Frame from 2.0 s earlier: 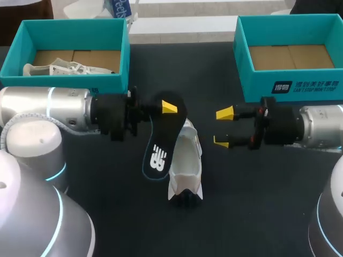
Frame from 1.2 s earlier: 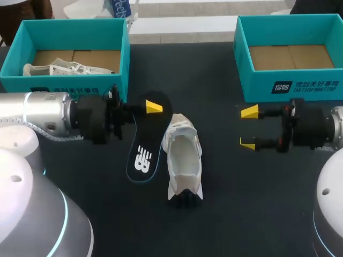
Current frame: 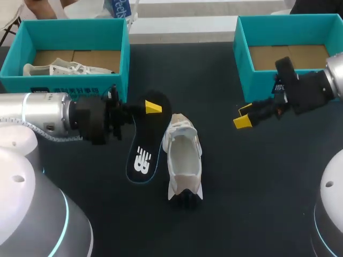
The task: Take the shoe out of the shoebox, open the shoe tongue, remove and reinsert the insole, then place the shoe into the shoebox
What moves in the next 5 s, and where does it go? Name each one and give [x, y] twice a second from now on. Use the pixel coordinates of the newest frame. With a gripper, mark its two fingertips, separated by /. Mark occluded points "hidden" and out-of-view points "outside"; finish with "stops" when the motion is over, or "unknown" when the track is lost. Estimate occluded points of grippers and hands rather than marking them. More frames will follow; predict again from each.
black insole with white logo: [148, 137] [148, 137] [148, 138] [148, 137] [146, 139] [142, 139] [147, 147] [153, 155] [154, 158] [155, 161] [161, 164]
robot's left gripper: [161, 113]/[161, 115] [161, 113]/[161, 115] [161, 113]/[161, 115] [161, 113]/[161, 115] [163, 119]/[163, 121] [162, 132]/[162, 134] [167, 147]/[167, 150] [173, 157]/[173, 159] [173, 157]/[173, 159] [174, 159]/[174, 161] [180, 162]/[180, 165]
robot's right gripper: [235, 127]/[240, 117] [235, 129]/[239, 113] [236, 138]/[238, 112] [235, 145]/[230, 113] [232, 145]/[227, 113] [226, 153]/[222, 123] [216, 163]/[212, 133] [210, 165]/[205, 137] [209, 164]/[204, 136] [210, 166]/[206, 138] [208, 167]/[204, 139]

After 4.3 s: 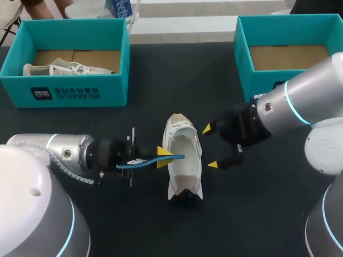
black insole with white logo: [153, 160] [159, 163] [164, 166] [170, 169] [175, 169] [179, 168] [181, 170] [182, 170] [182, 167] [182, 164] [182, 160]
robot's left gripper: [173, 158]/[173, 160] [178, 161]/[178, 164] [184, 163]/[183, 166] [185, 164]/[185, 167] [188, 164]/[188, 166] [189, 162]/[189, 164] [191, 158]/[191, 164] [192, 152]/[192, 165] [189, 153]/[189, 167] [183, 159]/[183, 169] [181, 165]/[181, 167]

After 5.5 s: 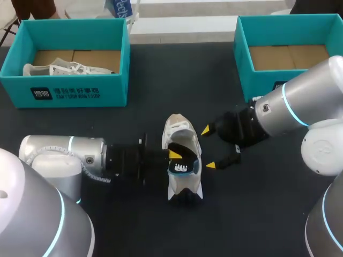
black insole with white logo: [182, 157] [183, 158] [183, 156] [183, 153] [183, 153] [183, 153] [183, 153] [183, 153] [183, 152] [182, 149] [181, 149]
robot's left gripper: [181, 160]/[181, 162] [183, 154]/[183, 165] [183, 165]/[183, 168] [182, 163]/[182, 165] [185, 157]/[185, 167] [186, 166]/[186, 168] [182, 164]/[182, 165] [184, 155]/[184, 168] [188, 162]/[187, 171] [184, 163]/[184, 165] [185, 156]/[184, 166]

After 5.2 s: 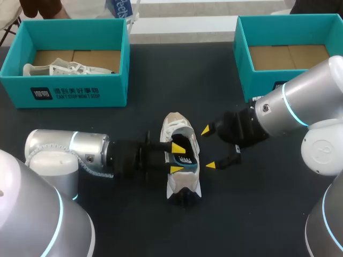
robot's left gripper: [185, 154]/[184, 167] [184, 154]/[183, 165] [171, 152]/[170, 163] [168, 142]/[166, 156] [173, 122]/[164, 143] [178, 107]/[158, 134] [179, 107]/[157, 133] [179, 107]/[157, 133] [180, 107]/[158, 133] [181, 103]/[155, 124] [173, 114]/[164, 117]
robot's right gripper: [208, 167]/[204, 139] [208, 167]/[204, 139] [208, 167]/[204, 139] [208, 167]/[204, 139] [208, 167]/[204, 139] [208, 167]/[204, 139] [226, 161]/[221, 134] [254, 144]/[247, 118] [270, 130]/[263, 103] [279, 129]/[270, 101] [278, 128]/[270, 101]

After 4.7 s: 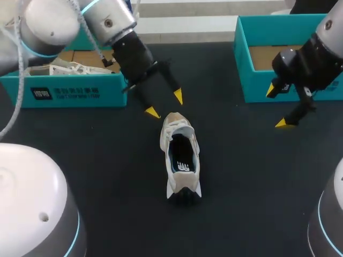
robot's left gripper: [181, 105]/[160, 118] [168, 116]/[167, 116] [168, 116]/[167, 116] [174, 140]/[173, 140] [182, 164]/[181, 164] [183, 162]/[182, 162] [184, 163]/[184, 163] [181, 163]/[181, 163] [182, 168]/[181, 168] [180, 173]/[179, 173] [182, 180]/[181, 180]

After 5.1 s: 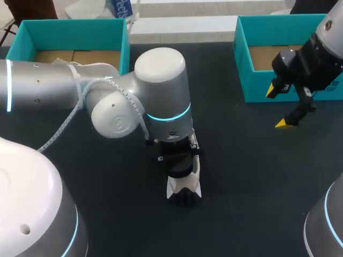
robot's left gripper: [182, 179]/[181, 179] [185, 177]/[184, 177] [186, 176]/[186, 177] [183, 153]/[182, 153] [189, 152]/[171, 156] [194, 151]/[166, 157] [193, 141]/[165, 148] [188, 133]/[163, 139] [184, 138]/[171, 141] [189, 145]/[176, 147] [188, 148]/[175, 152]

